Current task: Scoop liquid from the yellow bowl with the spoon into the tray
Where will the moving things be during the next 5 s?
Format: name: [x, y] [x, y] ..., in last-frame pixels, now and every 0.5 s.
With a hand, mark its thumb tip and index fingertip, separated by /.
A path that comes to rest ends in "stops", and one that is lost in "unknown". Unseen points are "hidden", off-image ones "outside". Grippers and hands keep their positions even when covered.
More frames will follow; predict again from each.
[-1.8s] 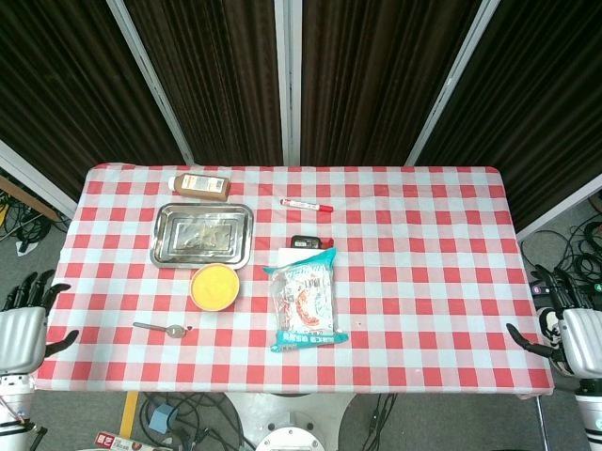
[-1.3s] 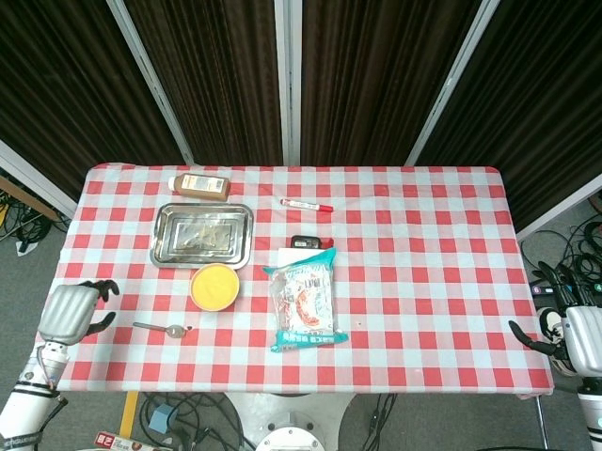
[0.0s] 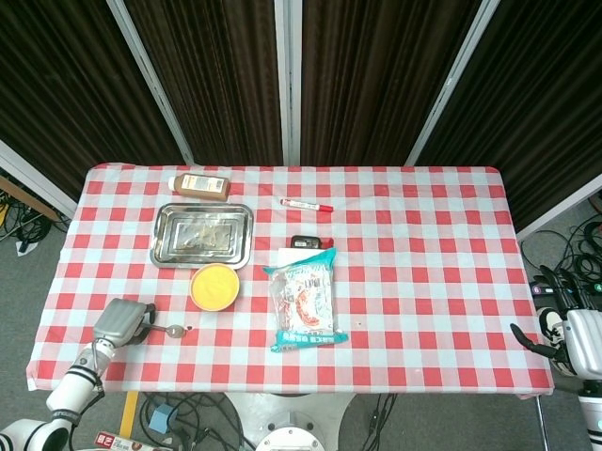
metal spoon: [163, 329] [163, 329] [163, 329] [156, 324] [172, 288] [192, 283] [197, 284] stops
left robot hand: [149, 329]/[151, 322] [148, 328]/[150, 323] [148, 328]/[150, 323] [141, 321]/[143, 316] [156, 284]/[159, 277] [176, 280]/[178, 273] [183, 280]/[188, 267] [183, 279]/[189, 264] [180, 280]/[187, 268] [178, 284]/[184, 274] [179, 285]/[182, 278]
right robot hand: [511, 324]/[541, 266] [513, 325]/[543, 267] [514, 326]/[545, 268] [516, 326]/[548, 268] [518, 326]/[549, 268] [520, 326]/[552, 268] [523, 325]/[556, 268] stops

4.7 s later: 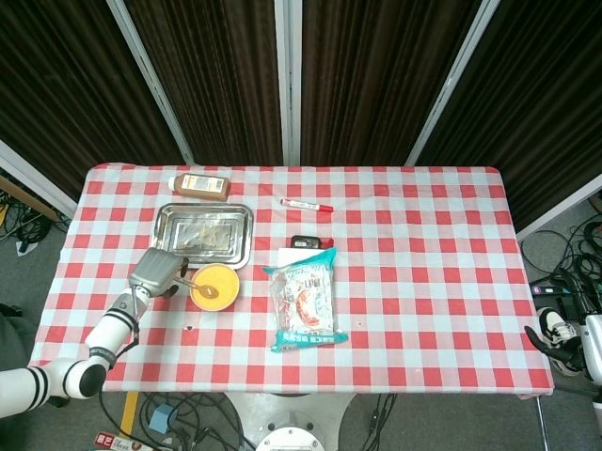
left robot hand: [177, 286]/[182, 276] [180, 285]/[182, 279] [181, 285]/[183, 280] [179, 280]/[182, 275] [178, 272]/[183, 263] [188, 273]/[195, 262] [190, 273]/[196, 263] [197, 279]/[202, 269] [192, 275]/[197, 266] [192, 273]/[198, 261] [201, 280]/[209, 266]

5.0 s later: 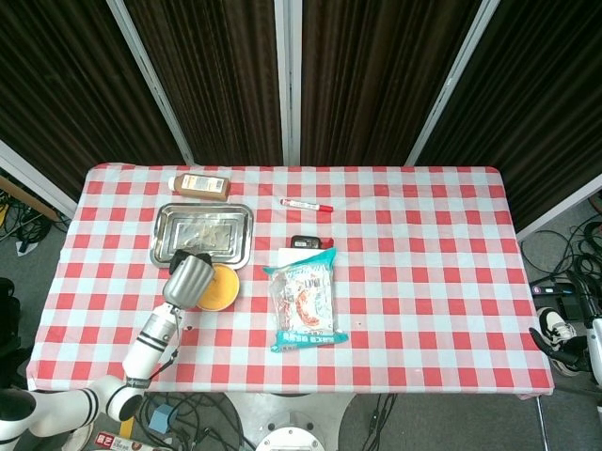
metal spoon: hidden [209, 285] [207, 282] [200, 277] [196, 279] hidden hidden [201, 272] [200, 242] [200, 236] [197, 238]
left robot hand: [201, 280]/[209, 266] [204, 285]/[212, 272] [193, 276]/[198, 267] [180, 274]/[183, 266] [188, 274]/[196, 263] [197, 276]/[205, 263] [198, 277]/[205, 265] [196, 270]/[203, 258] [182, 242]/[185, 233] [182, 238]/[182, 231] [174, 247]/[176, 216]

